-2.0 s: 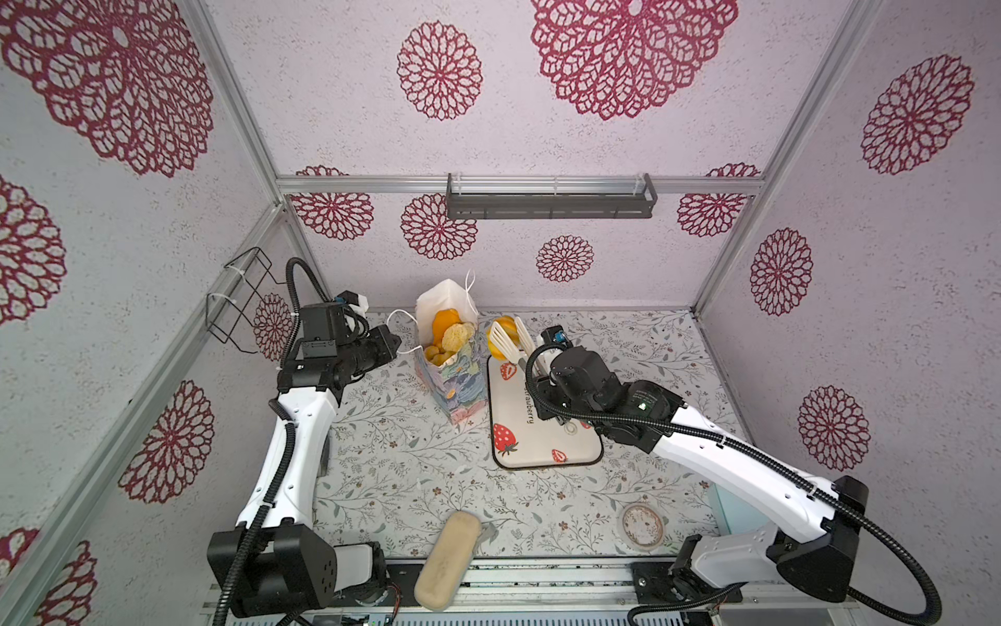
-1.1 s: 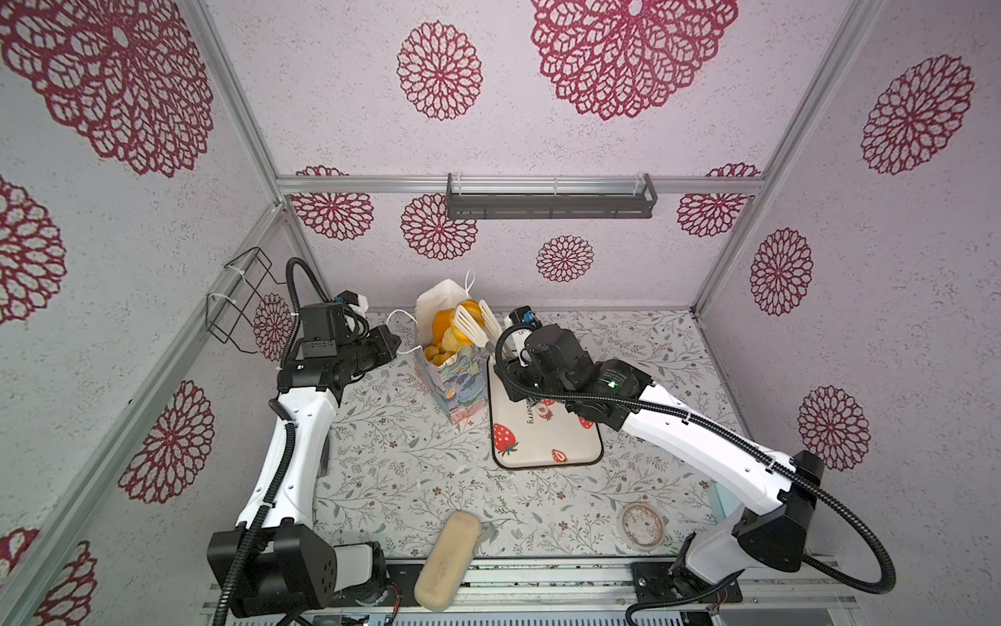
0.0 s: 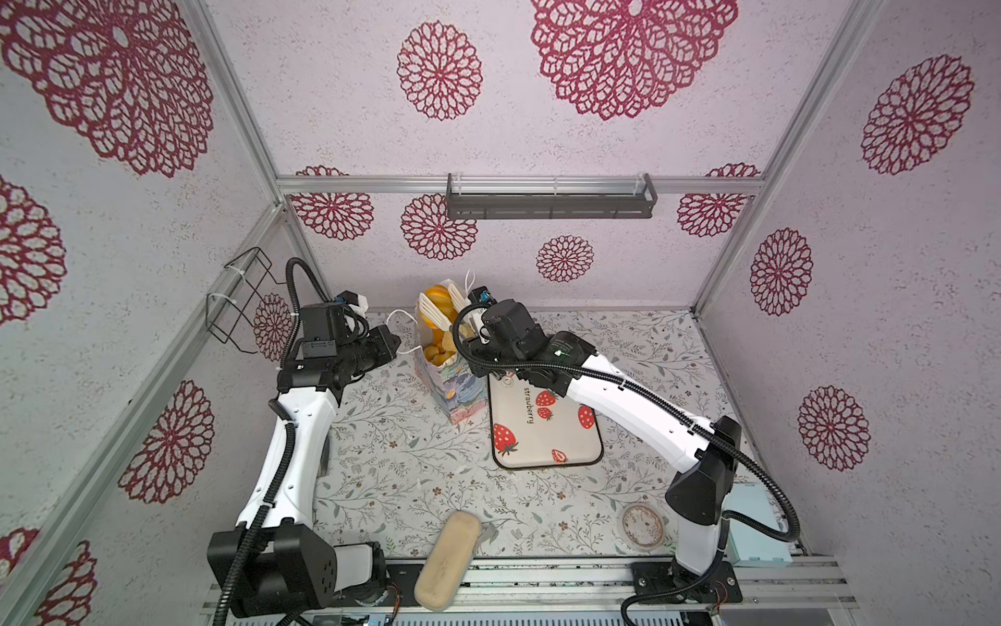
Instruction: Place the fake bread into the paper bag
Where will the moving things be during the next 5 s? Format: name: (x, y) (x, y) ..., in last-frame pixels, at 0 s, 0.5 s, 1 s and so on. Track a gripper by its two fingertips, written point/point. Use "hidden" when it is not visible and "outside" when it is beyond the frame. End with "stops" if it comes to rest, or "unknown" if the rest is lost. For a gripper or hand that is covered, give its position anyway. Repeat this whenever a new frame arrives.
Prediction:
yellow fake bread: (440, 305) (431, 329) stops
white-tipped tongs: (461, 319) (459, 321) (474, 315) (529, 312) (599, 325) (625, 340) (648, 355) (646, 369) (643, 377) stops
robot's left gripper: (397, 341)/(399, 340) (397, 341)/(399, 340) (397, 341)/(399, 340) (402, 338)/(417, 331) (384, 340)/(420, 326) (376, 366)/(414, 352) (367, 395)/(405, 375) (352, 400)/(390, 376) (348, 394)/(386, 370) (343, 384)/(383, 362) (342, 385)/(383, 364)
robot's right gripper: (462, 348)/(482, 341) (463, 347)/(484, 338) (475, 344)/(496, 336) (528, 343)/(550, 337) (595, 355)/(617, 354) (624, 369)/(646, 372) (636, 379)/(656, 384) (638, 389)/(657, 396) (631, 398)/(649, 404) (627, 393)/(645, 399) (623, 388)/(646, 395)

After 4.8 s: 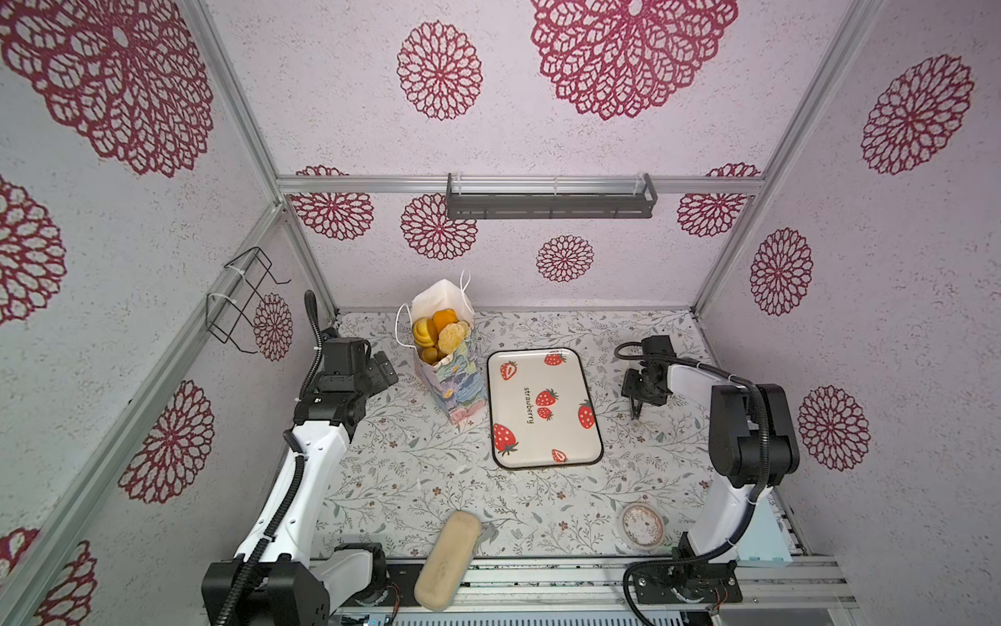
robot's left gripper: (342, 385)/(383, 364) (343, 389)/(384, 369) (341, 390)/(381, 369) (338, 393)/(378, 372) (331, 394)/(373, 375) (330, 401)/(373, 386) (342, 392)/(382, 383) (353, 389)/(391, 383) stops
robot's right gripper: (625, 390)/(644, 396) (621, 388)/(647, 396) (616, 391)/(650, 401) (626, 373)/(662, 384) (637, 377)/(674, 389) (636, 385)/(675, 394) (639, 385)/(679, 390) (648, 390)/(688, 395) (644, 393)/(682, 397) stops

